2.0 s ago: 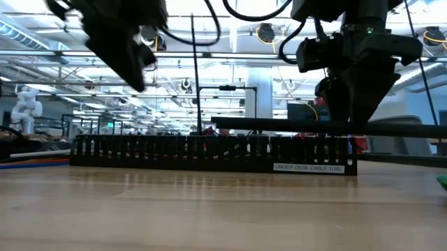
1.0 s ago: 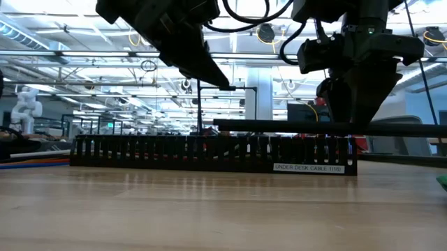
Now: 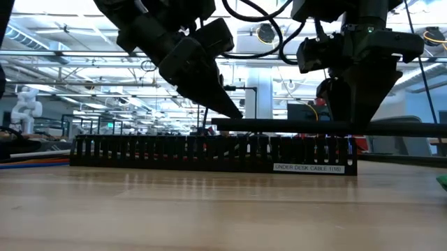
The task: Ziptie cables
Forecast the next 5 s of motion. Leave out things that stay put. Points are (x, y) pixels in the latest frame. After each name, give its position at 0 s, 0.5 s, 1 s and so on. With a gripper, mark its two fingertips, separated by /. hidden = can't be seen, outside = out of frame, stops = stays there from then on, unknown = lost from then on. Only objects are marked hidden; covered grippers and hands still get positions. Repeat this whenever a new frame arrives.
long black tray cover: (336, 128) (334, 135) (329, 134) (326, 135) (327, 138) (327, 142) (327, 143) (330, 148) (332, 159) (332, 166) (333, 167)
black zip tie: (206, 83) (205, 82) (205, 83) (205, 83) (205, 83) (206, 84) (206, 84) (206, 84) (203, 82) (197, 81) (194, 80)
robot's left gripper: (241, 117)/(240, 116) (236, 132)/(235, 132) (236, 128)/(236, 127) (241, 121)/(241, 120) (241, 121)/(241, 120) (241, 121)/(240, 121) (241, 107)/(241, 106) (238, 107)/(239, 107) (239, 105)/(239, 105) (198, 103)/(198, 103) (191, 92)/(192, 91)
robot's right gripper: (354, 130)/(341, 134) (353, 135)/(341, 139) (344, 137)/(333, 141) (346, 137)/(333, 141) (352, 136)/(336, 142) (360, 116)/(347, 122) (331, 122)/(327, 126) (391, 134)/(376, 139) (374, 134)/(361, 135) (382, 165)/(370, 158) (379, 177)/(372, 173)

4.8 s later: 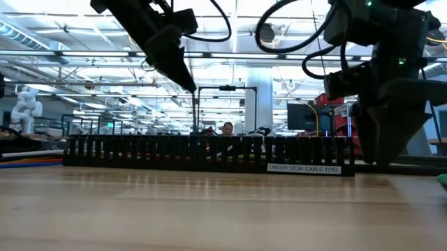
long black tray cover: (332, 167) (334, 167) (329, 118) (310, 73) (297, 56) (285, 47) (277, 39) (277, 31) (274, 27) (269, 31) (255, 67)
robot's left gripper: (194, 90)/(195, 90) (192, 82)/(192, 81) (184, 41)/(186, 40) (186, 50)/(187, 51) (182, 42)/(181, 37) (184, 38)/(179, 43) (194, 20)/(192, 24) (202, 1)/(197, 5) (203, 3)/(203, 3) (204, 5)/(204, 5) (212, 46)/(212, 46)
robot's right gripper: (379, 166)/(369, 162) (378, 188)/(377, 188) (335, 127)/(335, 127) (299, 61)/(299, 61) (305, 52)/(305, 52) (296, 39)/(296, 39) (285, 34)/(285, 34) (288, 22)/(288, 22) (291, 17)/(291, 17) (276, 15)/(274, 20) (263, 29)/(263, 30)

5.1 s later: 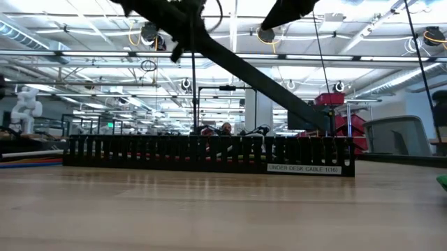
long black tray cover: (251, 75) (264, 78) (273, 77) (278, 73) (282, 72) (285, 71) (285, 70) (284, 70) (284, 70) (285, 70) (298, 73)
robot's left gripper: (219, 52)/(219, 52) (233, 56)/(233, 56) (234, 54)/(234, 54) (237, 48)/(237, 48) (238, 46)/(238, 46) (238, 46)/(238, 46) (238, 45)/(238, 45) (238, 45)/(238, 45) (238, 44)/(239, 43) (239, 43)/(240, 39) (237, 46)/(241, 25)
robot's right gripper: (262, 28)/(262, 27) (252, 48)/(253, 41) (243, 46)/(246, 41) (242, 50)/(244, 45) (240, 59)/(240, 52) (242, 62)/(241, 55) (240, 60)/(241, 55) (240, 60)/(241, 56) (242, 61)/(242, 57) (242, 61)/(242, 57) (246, 64)/(245, 60)

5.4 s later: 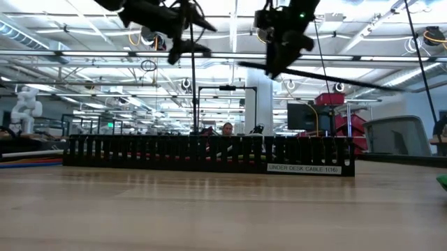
black slotted cable tray: (209, 154) (209, 154) (209, 154) (209, 154) (208, 154) (205, 154) (201, 155) stops
long black tray cover: (321, 77) (339, 63) (333, 44) (340, 37) (349, 28) (352, 17) (353, 25) (352, 54) (353, 89) (348, 104) (345, 116)
robot's left gripper: (212, 50)/(217, 31) (171, 48)/(178, 38) (151, 39)/(156, 31) (144, 70)/(146, 61) (143, 121)/(141, 116) (125, 160)/(118, 156) (124, 153)/(119, 145) (132, 138)/(128, 129) (146, 112)/(146, 103) stops
robot's right gripper: (270, 78)/(267, 74) (279, 56)/(273, 65) (235, 34)/(239, 52) (267, 39)/(267, 52) (289, 31)/(282, 46) (287, 9)/(283, 26) (298, 18)/(293, 33) (304, 80)/(297, 87) (304, 104)/(298, 110) (292, 117)/(286, 121) (290, 133)/(284, 133)

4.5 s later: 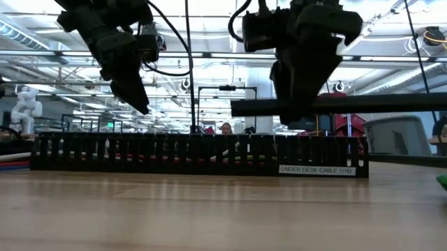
black slotted cable tray: (200, 155) (198, 155) (195, 154) (193, 154) (191, 154) (192, 154) (188, 146) (184, 138) (183, 137) stops
long black tray cover: (347, 105) (345, 117) (343, 118) (339, 123) (338, 136) (339, 138) (338, 123) (336, 109) (332, 106) stops
black zip tie: (191, 72) (190, 72) (190, 72) (189, 73) (188, 71) (190, 71) (185, 64) (177, 58) (171, 56) (170, 56) (168, 56)
bundle of coloured cables: (119, 158) (119, 158) (119, 158) (119, 158) (117, 158) (117, 158) (115, 153) (113, 148) stops
robot's left gripper: (147, 112)/(147, 104) (146, 112)/(147, 104) (146, 112)/(147, 104) (145, 112)/(145, 103) (146, 107)/(143, 96) (187, 64)/(184, 46) (184, 92)/(181, 73) (178, 98)/(172, 81) (160, 115)/(152, 105) (160, 109)/(160, 109) (151, 146)/(151, 146)
robot's right gripper: (292, 119)/(286, 122) (289, 133)/(283, 133) (286, 134)/(281, 132) (277, 139)/(273, 138) (277, 152)/(271, 149) (278, 152)/(272, 149) (288, 133)/(278, 132) (263, 122)/(258, 123) (263, 123)/(259, 123) (263, 122)/(259, 123) (258, 120)/(255, 122)

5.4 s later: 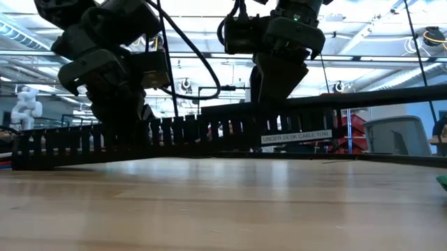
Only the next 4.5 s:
black slotted cable tray: (178, 135) (173, 135) (166, 136) (161, 154) (160, 154) (156, 154) (156, 154) (159, 154) (161, 154) (169, 154)
long black tray cover: (329, 102) (325, 97) (323, 91) (318, 142) (319, 142) (321, 143) (321, 144) (321, 144) (321, 140) (325, 124)
black zip tie: (168, 55) (165, 54) (161, 54) (157, 68) (158, 69) (162, 70) stops
bundle of coloured cables: (109, 148) (105, 148) (102, 149) (100, 157) (100, 157) (99, 157) (99, 157) (100, 157) (101, 157) (105, 157)
robot's left gripper: (143, 169)/(143, 169) (137, 176)/(137, 176) (123, 180)/(123, 180) (110, 186)/(110, 186) (121, 181)/(121, 181) (129, 176)/(129, 176) (114, 176)/(114, 176) (119, 174)/(119, 174) (123, 174)/(123, 174) (132, 135)/(132, 135)
robot's right gripper: (257, 119)/(254, 122) (246, 113)/(245, 118) (243, 102)/(242, 110) (257, 99)/(256, 103) (290, 103)/(288, 105) (357, 100)/(355, 106) (361, 117)/(355, 126) (366, 135)/(360, 144) (360, 154)/(356, 159) (366, 144)/(366, 144)

